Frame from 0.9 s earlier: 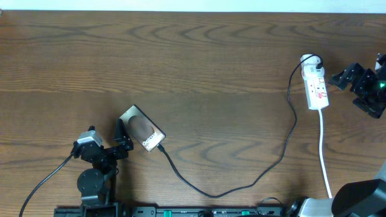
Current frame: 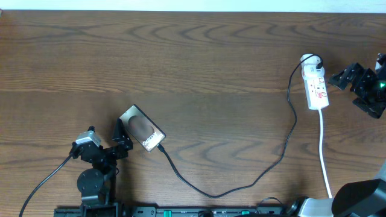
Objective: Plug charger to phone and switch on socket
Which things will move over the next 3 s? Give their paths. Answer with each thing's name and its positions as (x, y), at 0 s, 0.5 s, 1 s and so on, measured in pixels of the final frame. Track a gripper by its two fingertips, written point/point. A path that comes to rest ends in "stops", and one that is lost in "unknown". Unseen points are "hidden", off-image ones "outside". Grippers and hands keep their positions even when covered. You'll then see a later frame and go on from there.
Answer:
robot's right gripper: (331, 79)/(354, 100) (313, 60)/(340, 71) (266, 88)/(298, 86) (278, 120)/(309, 124) (285, 121)/(318, 125) stops

